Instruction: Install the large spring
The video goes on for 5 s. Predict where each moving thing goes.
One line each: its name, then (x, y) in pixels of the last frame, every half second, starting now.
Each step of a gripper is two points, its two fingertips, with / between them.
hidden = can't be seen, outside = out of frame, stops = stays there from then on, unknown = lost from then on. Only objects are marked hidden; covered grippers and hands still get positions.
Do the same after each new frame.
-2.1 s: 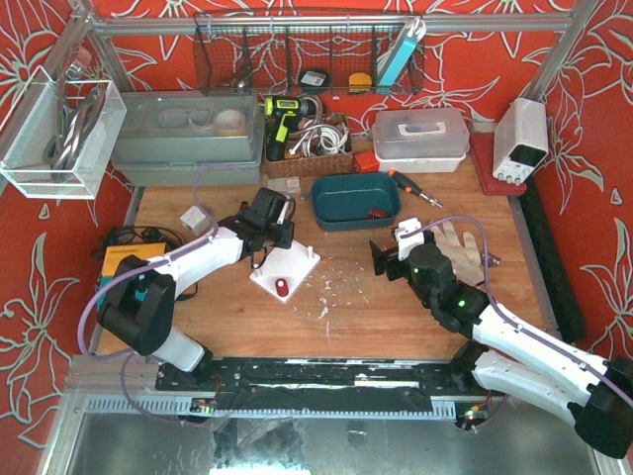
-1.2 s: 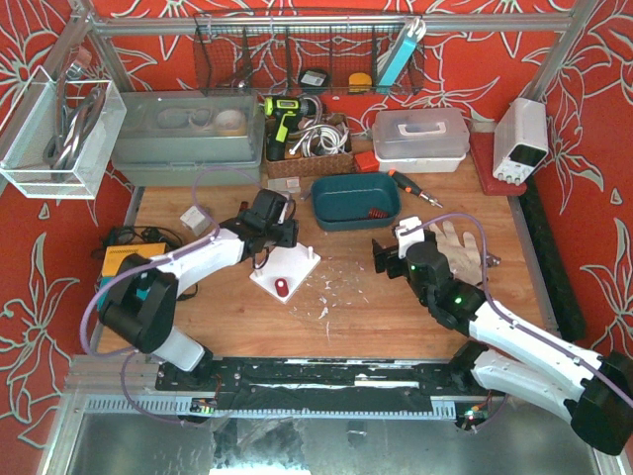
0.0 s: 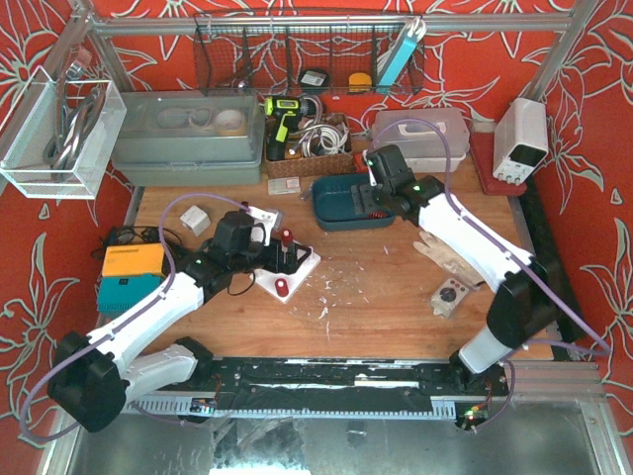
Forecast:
robot's left gripper: (281, 243)/(309, 251) (261, 249)/(291, 250) (267, 243)/(300, 244) (266, 247)/(299, 250) (266, 247)/(300, 249) (267, 248)/(300, 251) (267, 249)/(301, 251) (267, 249)/(301, 251) (263, 247)/(298, 248) (268, 246)/(296, 242) (298, 239)/(313, 234)
robot's right gripper: (356, 195)/(388, 186) (355, 192)/(375, 185) (362, 205)/(384, 199) (377, 214)/(392, 205) (373, 218)/(385, 210) (372, 214)/(380, 209) (368, 205)/(375, 200) (369, 211)/(380, 204) (369, 204)/(377, 199) (370, 189)/(380, 182) (369, 245)/(378, 236)

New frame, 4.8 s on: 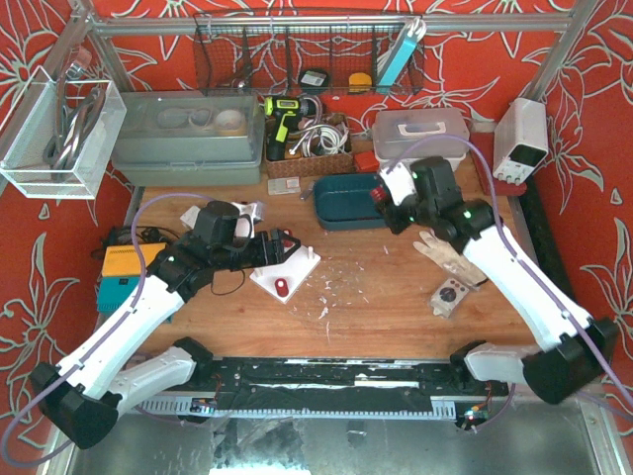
red coil spring: (379, 196) (371, 228) (352, 238) (345, 239) (338, 244) (285, 239) hidden hidden hidden hidden hidden
robot's left gripper: (278, 248)/(299, 244) (312, 234)/(324, 229) (335, 237)/(348, 231) (344, 239)/(350, 236) (337, 242)/(343, 238) (271, 236)/(282, 233) (252, 253)/(263, 250) (251, 254)/(263, 253) (253, 252)/(264, 251) (252, 252)/(263, 251) (248, 261)/(260, 260)
robot's right gripper: (374, 207)/(384, 200) (366, 247)/(374, 237) (348, 248)/(355, 238) (341, 251)/(347, 240) (334, 259)/(350, 235) (353, 261)/(381, 233) (359, 262)/(389, 234) (364, 262)/(394, 234) stops

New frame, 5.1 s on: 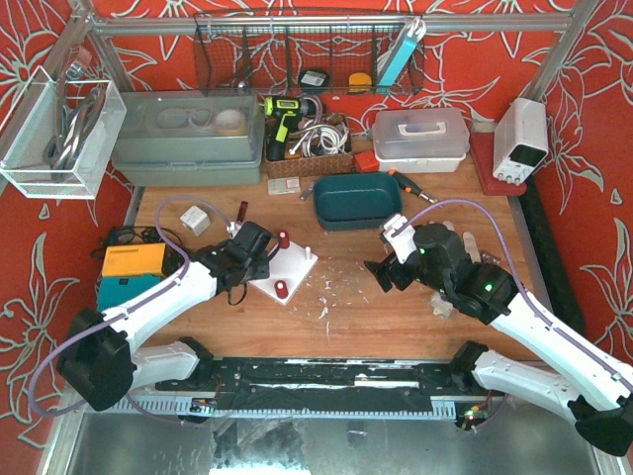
teal plastic tray: (358, 201) (358, 201) (358, 201) (358, 201) (358, 201) (356, 201) (346, 204) (339, 204) (341, 208) stops
robot's left gripper: (248, 263)/(260, 261) (246, 263)/(266, 261) (249, 247)/(285, 241) (253, 252)/(288, 248) (256, 253)/(290, 251) (256, 253)/(290, 251) (257, 253)/(291, 251) (256, 252)/(291, 251) (254, 251)/(289, 250) (254, 250)/(289, 250) (259, 244)/(292, 246)
robot's right gripper: (366, 263)/(396, 235) (366, 263)/(396, 235) (345, 226)/(378, 206) (367, 207)/(395, 208) (362, 212)/(383, 222) (361, 217)/(375, 226) (368, 216)/(375, 220) (371, 205)/(375, 207) (370, 198)/(378, 201) (358, 192)/(375, 197) (351, 207)/(366, 209)

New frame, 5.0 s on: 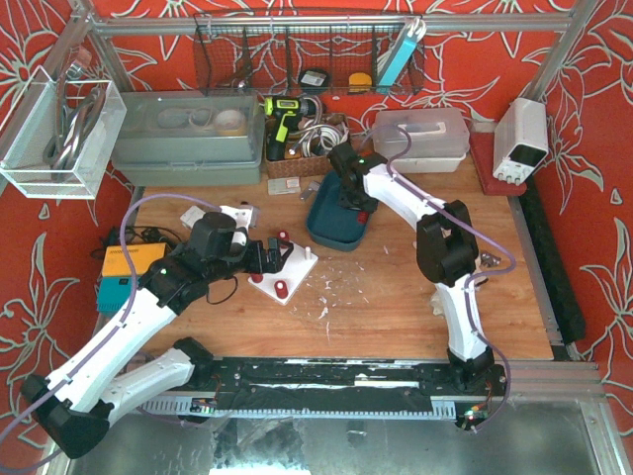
red coil spring: (363, 214) (362, 214) (354, 213) (349, 209) hidden (350, 191) (350, 224) (343, 231) (336, 235) (333, 236) (323, 236)
robot's left gripper: (259, 245)/(292, 247) (258, 244)/(291, 247) (256, 245)/(290, 249) (256, 247)/(290, 250) (255, 246)/(290, 249) (257, 237)/(290, 235) (296, 231)/(312, 229) (320, 228)/(330, 224) (328, 231)/(339, 225) (334, 238)/(342, 234) (326, 234)/(334, 233)
robot's right gripper: (350, 205)/(366, 208) (351, 215)/(366, 216) (348, 213)/(363, 215) (347, 206)/(357, 208) (342, 202)/(352, 203) (341, 186)/(352, 183) (346, 231)/(353, 222) (339, 240)/(345, 229) (331, 245)/(336, 233) (328, 246)/(333, 234) (339, 267)/(358, 236)

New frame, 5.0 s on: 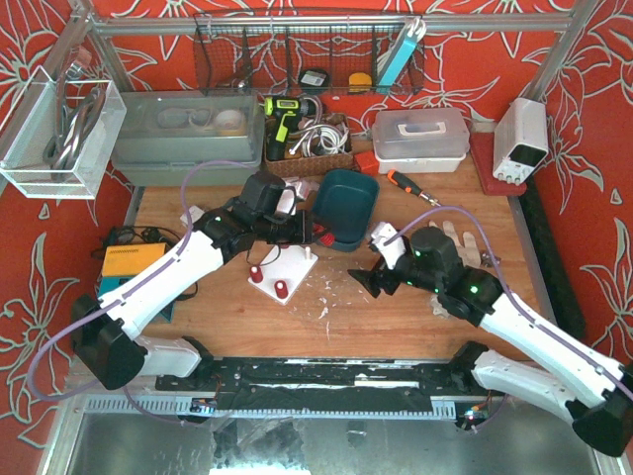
red coil spring: (323, 236) hidden hidden hidden hidden hidden (308, 254) stops
robot's left gripper: (319, 231)/(328, 230) (292, 234)/(303, 236) (301, 237)/(311, 240) (304, 240)/(314, 243) (305, 243)/(314, 247) (302, 243)/(318, 250) (284, 215)/(321, 223) (240, 216)/(278, 223) (201, 231)/(238, 229) (208, 227)/(245, 227) (209, 232)/(245, 233)
robot's right gripper: (349, 272)/(372, 241) (385, 270)/(422, 256) (400, 274)/(438, 265) (402, 273)/(441, 264) (402, 271)/(441, 260) (399, 267)/(439, 256) (401, 246)/(442, 235) (433, 221)/(473, 219) (430, 232)/(466, 228) (435, 228)/(472, 227) (434, 225)/(471, 224)

